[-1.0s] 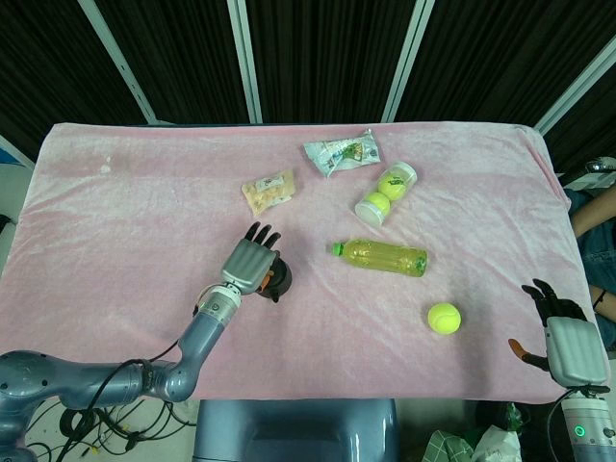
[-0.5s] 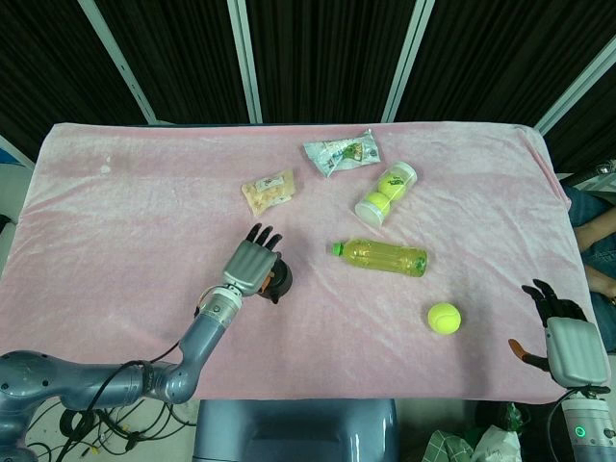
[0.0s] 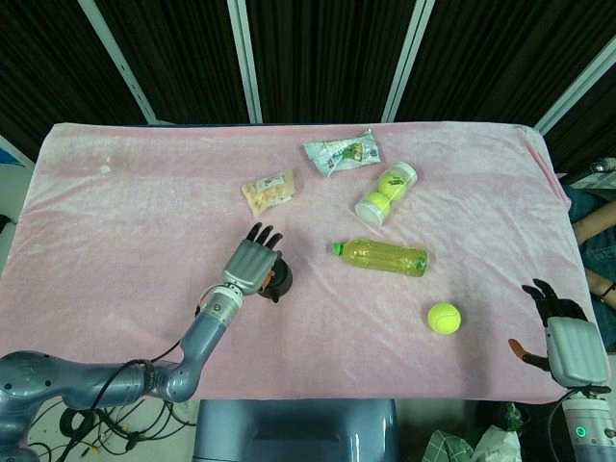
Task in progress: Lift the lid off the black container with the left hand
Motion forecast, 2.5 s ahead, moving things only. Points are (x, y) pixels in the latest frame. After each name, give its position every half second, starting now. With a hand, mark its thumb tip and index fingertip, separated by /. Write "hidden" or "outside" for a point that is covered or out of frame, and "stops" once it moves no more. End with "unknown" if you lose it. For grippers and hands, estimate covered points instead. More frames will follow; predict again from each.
black teapot lid: (272, 272) (272, 272) (274, 260) (210, 258) (212, 270) (214, 275)
left robot hand: (272, 272)/(280, 255) (272, 273)/(280, 256) (275, 261)/(280, 244) (211, 258)/(215, 241) (213, 269)/(218, 254) (216, 276)/(225, 253)

